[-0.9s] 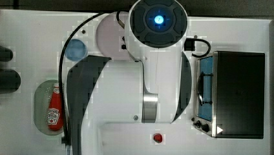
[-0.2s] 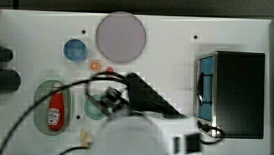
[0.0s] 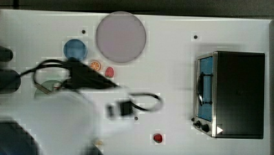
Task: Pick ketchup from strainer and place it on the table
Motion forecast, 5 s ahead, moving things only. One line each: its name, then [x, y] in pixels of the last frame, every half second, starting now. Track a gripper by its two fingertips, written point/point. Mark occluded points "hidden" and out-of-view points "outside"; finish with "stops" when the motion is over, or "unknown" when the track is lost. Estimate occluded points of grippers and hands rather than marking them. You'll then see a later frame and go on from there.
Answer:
red ketchup bottle: [56, 108] [56, 108] [56, 108] [56, 108] [56, 108] [56, 108] [55, 106] [62, 99] [101, 79] hidden [164, 89]
gripper: [113, 107]/[83, 88] [70, 109]/[46, 103] [43, 107]/[19, 106] [55, 103]/[34, 102] [62, 111]/[43, 109] [63, 112]/[49, 110] [60, 110]/[46, 107] [54, 108]/[38, 104] [89, 84]/[72, 79] [164, 83]/[151, 75] [171, 93]/[158, 85]

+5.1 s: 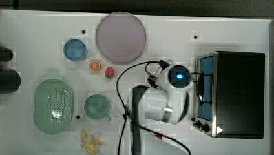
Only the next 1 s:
gripper: [165, 91]/[154, 84] [152, 100]/[137, 93] [155, 94]/[138, 87]

